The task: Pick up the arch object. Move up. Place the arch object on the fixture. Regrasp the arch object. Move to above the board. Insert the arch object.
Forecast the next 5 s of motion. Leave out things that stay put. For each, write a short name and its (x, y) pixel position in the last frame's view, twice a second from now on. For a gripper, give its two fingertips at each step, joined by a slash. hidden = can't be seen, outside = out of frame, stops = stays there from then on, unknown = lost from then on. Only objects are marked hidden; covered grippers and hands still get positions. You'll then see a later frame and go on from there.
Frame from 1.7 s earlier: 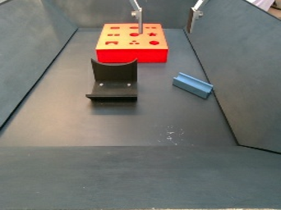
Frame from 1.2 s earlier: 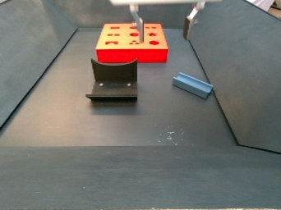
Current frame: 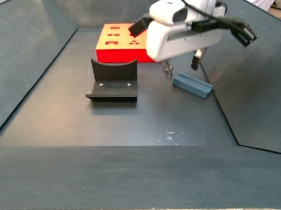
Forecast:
blue arch block: (193, 85) (192, 86) (191, 87) (193, 86) (194, 82) (197, 73) (201, 59) (207, 40) (207, 22) (190, 18) (171, 17)
gripper: (169, 79)/(192, 70) (170, 89)/(190, 80) (176, 87)/(185, 82) (178, 87)/(187, 82) (178, 85)/(187, 80) (181, 72)/(190, 68) (182, 59)/(192, 55) (186, 40)/(197, 37) (189, 20)/(200, 18) (171, 16)/(186, 16) (156, 14)/(172, 15)

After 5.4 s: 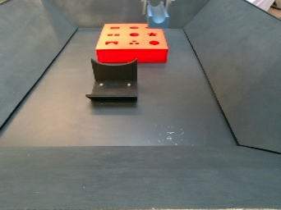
blue arch block: (157, 15) (145, 24) (134, 26) (121, 27) (115, 35) (115, 59) (115, 72) (114, 74) stops
gripper: (147, 13)/(162, 14) (135, 19)/(151, 20) (124, 19)/(141, 20) (113, 18)/(130, 19) (104, 22)/(121, 23) (107, 49)/(122, 49) (106, 67)/(120, 67) (97, 67)/(128, 67) (93, 48)/(127, 48) (90, 24)/(126, 23) (92, 6)/(128, 4)

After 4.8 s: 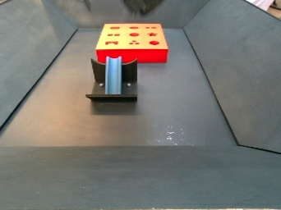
blue arch block: (113, 76) (113, 76) (113, 76) (113, 76) (113, 76) (113, 76) (113, 76) (113, 76) (113, 76) (113, 76) (113, 60)
gripper: (91, 7)/(127, 5) (92, 7)/(128, 4) (92, 9)/(128, 5) (91, 10)/(129, 5) (92, 7)/(130, 5) (91, 5)/(131, 4) (95, 24)/(133, 21) (99, 51)/(133, 48) (100, 68)/(132, 65) (100, 68)/(132, 66) (108, 60)/(122, 59)

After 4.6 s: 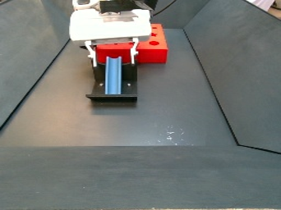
blue arch block: (113, 76) (113, 56) (113, 37) hidden hidden hidden hidden hidden hidden (136, 4) (126, 11)
gripper: (100, 68)/(132, 66) (108, 55)/(122, 54) (105, 30)/(121, 29) outside outside outside outside outside outside outside (118, 5)/(130, 4)

